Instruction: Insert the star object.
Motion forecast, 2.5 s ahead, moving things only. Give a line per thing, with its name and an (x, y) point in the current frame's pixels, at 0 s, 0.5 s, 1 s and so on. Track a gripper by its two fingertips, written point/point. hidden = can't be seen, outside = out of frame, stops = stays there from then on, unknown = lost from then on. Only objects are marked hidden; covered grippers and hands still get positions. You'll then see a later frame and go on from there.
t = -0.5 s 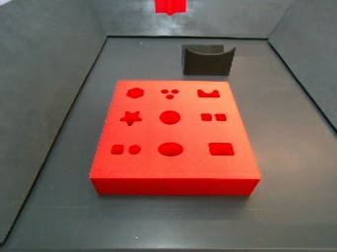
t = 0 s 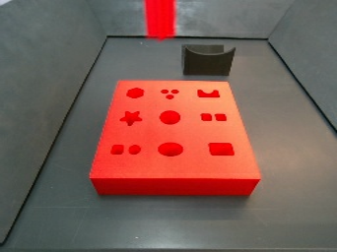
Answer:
red star peg: (160, 5) (125, 41) (125, 70) (126, 84) (128, 95) (131, 104)
robot gripper: outside (105, 7)/(137, 6) (106, 44)/(137, 42) (109, 60)/(138, 57) (111, 72)/(140, 69) (115, 80)/(142, 78)

